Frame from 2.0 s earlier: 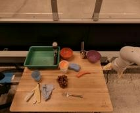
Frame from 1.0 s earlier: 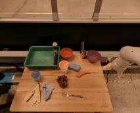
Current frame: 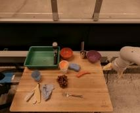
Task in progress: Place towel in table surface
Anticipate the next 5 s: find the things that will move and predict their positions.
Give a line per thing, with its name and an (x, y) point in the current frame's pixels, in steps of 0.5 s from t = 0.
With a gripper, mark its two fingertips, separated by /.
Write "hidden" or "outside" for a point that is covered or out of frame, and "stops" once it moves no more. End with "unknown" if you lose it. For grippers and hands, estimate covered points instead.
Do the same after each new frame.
robot's right gripper: (105, 69)/(120, 77) (98, 71)/(113, 76) (83, 74)/(98, 75) (70, 85)/(84, 81) (69, 86)/(84, 82) (73, 88)/(87, 83) (65, 88)/(79, 80) (49, 87)/(61, 76) (34, 97)/(45, 82) (35, 98)/(45, 82) (38, 100)/(49, 85)

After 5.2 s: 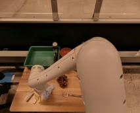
blue-grey towel: (47, 91) (47, 91) (47, 91) (48, 91) (49, 91) (51, 87) (56, 81) (63, 79) (75, 83) (84, 89) (86, 89)
robot's right gripper: (38, 99)/(49, 85) (40, 97)/(51, 84) (41, 95)/(49, 86) (44, 92)/(46, 90) (46, 91)/(46, 90) (48, 86)/(48, 85) (54, 79)/(55, 78) (61, 76)/(62, 75) (73, 79)/(74, 79) (85, 86)/(86, 86) (85, 85)/(86, 84)

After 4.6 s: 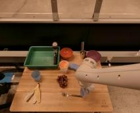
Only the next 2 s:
blue-grey towel: (86, 90) (86, 89) (85, 88) (85, 87) (84, 86)
robot's right gripper: (86, 86)/(87, 86) (85, 85)/(86, 84) (82, 85)/(88, 84) (78, 86)/(93, 83) (82, 81)/(98, 79)

